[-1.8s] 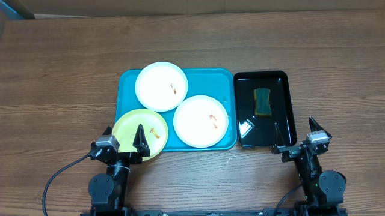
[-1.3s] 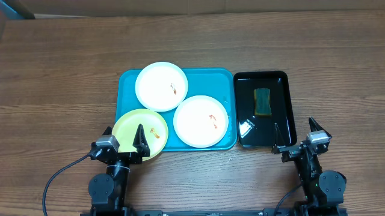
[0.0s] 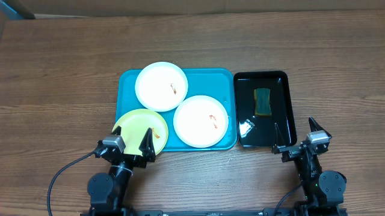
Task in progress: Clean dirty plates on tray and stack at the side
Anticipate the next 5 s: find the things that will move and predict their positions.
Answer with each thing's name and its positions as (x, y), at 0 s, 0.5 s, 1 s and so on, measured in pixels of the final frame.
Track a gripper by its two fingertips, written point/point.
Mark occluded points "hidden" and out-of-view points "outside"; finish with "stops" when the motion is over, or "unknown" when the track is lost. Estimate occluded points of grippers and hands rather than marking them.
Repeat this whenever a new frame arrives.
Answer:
robot's left gripper: (121, 128)/(149, 129) (113, 115)/(146, 112) (147, 105)/(158, 103) (167, 110)/(178, 109) (165, 116)/(176, 115) (168, 116)/(176, 116) (173, 116)/(176, 116) (175, 116)/(180, 116) (174, 115)/(183, 115) stops
robot's right gripper: (276, 124)/(309, 118) (276, 124)/(309, 118) (276, 124)/(309, 118) (271, 126)/(303, 117) (278, 118)/(308, 114) (275, 84)/(306, 89) (265, 99)/(287, 103) (257, 106)/(277, 109) (258, 115)/(270, 117) (255, 100)/(269, 102) (256, 105)/(269, 107)

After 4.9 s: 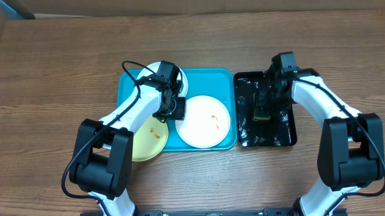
green and yellow sponge: (262, 108) (265, 106) (268, 104) (271, 102) (263, 104) (254, 106) (225, 111) (217, 120) (214, 120) (221, 111) (267, 94)
robot's left gripper: (173, 115)/(183, 115) (173, 119)/(181, 119) (176, 119)/(178, 119) stops
robot's right gripper: (256, 104)/(268, 106) (255, 108)/(268, 110) (263, 111)/(263, 111) (273, 99)/(273, 99) (271, 99)/(271, 99) (255, 101)/(255, 101) (224, 111)/(225, 111) (223, 117)/(223, 117) (210, 122)/(210, 122) (215, 108)/(215, 108) (270, 95)/(270, 95)

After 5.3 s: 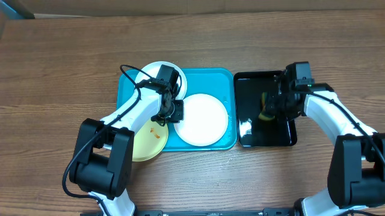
pinkish white plate: (201, 120) (201, 119) (201, 111) (222, 92) (246, 78) (255, 70) (255, 69) (182, 69) (104, 73) (81, 96) (82, 102)
robot's left gripper: (172, 119)/(177, 119) (175, 119)/(175, 119) (174, 109)/(174, 109) (179, 74)/(179, 74) (218, 74)/(218, 74) (234, 69)/(234, 69) (234, 65)/(234, 65) (181, 64)/(181, 64) (68, 91)/(68, 91) (60, 113)/(60, 112) (74, 110)/(86, 95)
robot's right gripper: (266, 108)/(268, 109) (269, 82)/(289, 89) (293, 73)/(319, 87) stops

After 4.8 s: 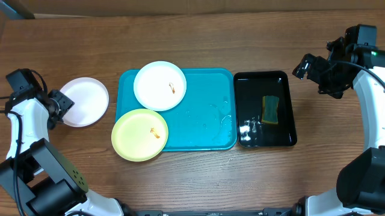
white plate: (160, 86) (160, 86) (160, 86) (163, 86) (174, 87) (183, 88) (188, 97) (194, 100) stops
robot's left gripper: (57, 118)/(69, 104) (115, 96)/(124, 90) (129, 89)/(138, 87) (131, 88)/(140, 86) (149, 93)/(157, 91) (157, 97)/(167, 97) (162, 94)/(162, 94) (167, 98)/(171, 98) stops
robot's right gripper: (293, 73)/(319, 87) (293, 73)/(319, 87) (293, 73)/(319, 87) (293, 73)/(319, 87) (293, 73)/(319, 87) (293, 73)/(319, 87) (290, 70)/(313, 83) (272, 96)/(291, 101) (264, 115)/(278, 118) (264, 117)/(280, 120) (263, 114)/(280, 117)

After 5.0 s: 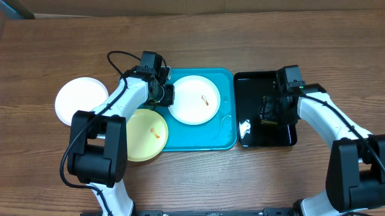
white plate: (194, 100) (194, 100) (194, 100) (194, 100) (194, 100) (194, 100) (197, 101) (199, 103) (198, 106) stops
green and yellow sponge: (270, 110) (271, 115) (271, 116) (271, 116) (269, 116) (267, 115) (270, 111) (270, 108) (257, 106) (259, 95) (238, 92)
robot's left gripper: (166, 100)/(170, 100) (165, 100)/(172, 100) (165, 100)/(172, 100) (163, 100)/(174, 100) (165, 99)/(172, 99) (166, 96)/(174, 96) (173, 97)/(176, 98) (173, 99)/(175, 99) (173, 102)/(173, 102) (173, 104)/(174, 104) (174, 105)/(174, 105)
robot's right gripper: (263, 114)/(280, 117) (262, 120)/(277, 123) (263, 104)/(276, 107) (263, 109)/(282, 112) (264, 115)/(275, 118) (261, 117)/(274, 120) (267, 120)/(267, 120) (274, 106)/(274, 106) (267, 106)/(267, 106) (268, 97)/(268, 97) (239, 88)/(239, 88)

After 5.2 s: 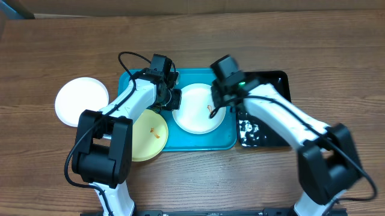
white plate: (199, 109) (199, 109) (199, 109) (199, 109) (199, 109) (199, 109) (200, 89) (201, 70) (228, 64) (244, 67) (250, 68)
green and yellow sponge: (220, 97) (214, 110) (205, 116) (210, 88) (265, 98) (265, 112) (265, 110) (265, 107) (265, 107) hidden hidden
robot's left gripper: (174, 105)/(174, 105) (174, 105)/(174, 105) (174, 105)/(174, 105) (174, 105)/(174, 105) (170, 105)/(178, 105) (171, 101)/(179, 102) (175, 104)/(175, 104) (174, 63)/(174, 63) (204, 59)/(204, 59) (235, 62)/(235, 62) (232, 66)/(232, 66)
robot's right gripper: (224, 95)/(224, 95) (217, 106)/(217, 106) (204, 118)/(204, 118) (213, 90)/(213, 90) (265, 102)/(265, 102) (260, 106)/(272, 108) (297, 65)/(324, 80) (301, 65)/(327, 80) stops

